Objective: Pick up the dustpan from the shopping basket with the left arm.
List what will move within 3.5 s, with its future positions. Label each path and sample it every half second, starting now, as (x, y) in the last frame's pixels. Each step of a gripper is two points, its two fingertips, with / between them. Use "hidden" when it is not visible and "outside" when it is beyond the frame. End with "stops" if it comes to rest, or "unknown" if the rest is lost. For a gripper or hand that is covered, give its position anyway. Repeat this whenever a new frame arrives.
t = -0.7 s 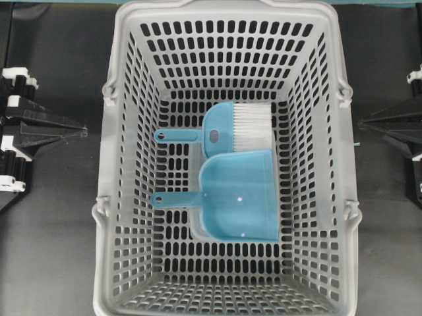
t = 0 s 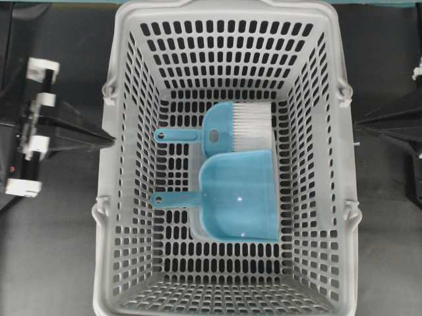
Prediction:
blue plastic dustpan: (228, 197) (228, 197) (228, 197) (228, 197) (228, 202) (234, 196) (231, 175) (229, 172)
left gripper: (115, 138)/(115, 142) (146, 144)/(141, 171) (178, 150)/(168, 200) (175, 176)/(171, 218) (175, 198)/(174, 210) (170, 188)/(168, 201) (157, 169)/(155, 184) (155, 167)/(153, 182)
right gripper: (354, 122)/(354, 126) (352, 114)/(354, 139) (351, 106)/(355, 151) (351, 107)/(355, 151) (351, 107)/(355, 151) (355, 107)/(361, 151) stops

